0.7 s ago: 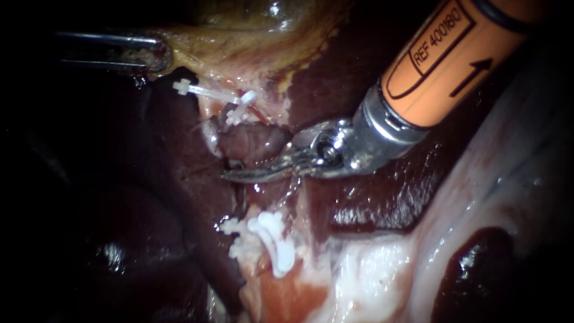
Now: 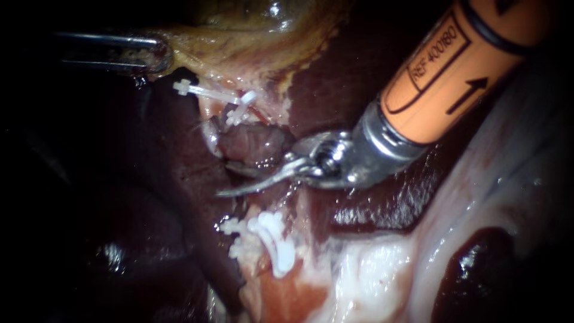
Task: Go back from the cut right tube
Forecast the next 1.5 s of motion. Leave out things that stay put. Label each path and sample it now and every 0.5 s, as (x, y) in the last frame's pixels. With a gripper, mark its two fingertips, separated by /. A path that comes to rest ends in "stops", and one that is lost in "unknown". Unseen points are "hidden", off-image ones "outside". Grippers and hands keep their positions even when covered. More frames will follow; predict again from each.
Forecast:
yellow-green gallbladder: (256, 43) (256, 43) (260, 46) (273, 56)
left gripper: (169, 47)/(169, 65) (169, 48)/(169, 66) (179, 55)/(179, 73) (214, 78)/(213, 96)
right gripper: (226, 164)/(216, 195) (288, 167)/(294, 217) (352, 162)/(356, 213) (357, 161)/(361, 212)

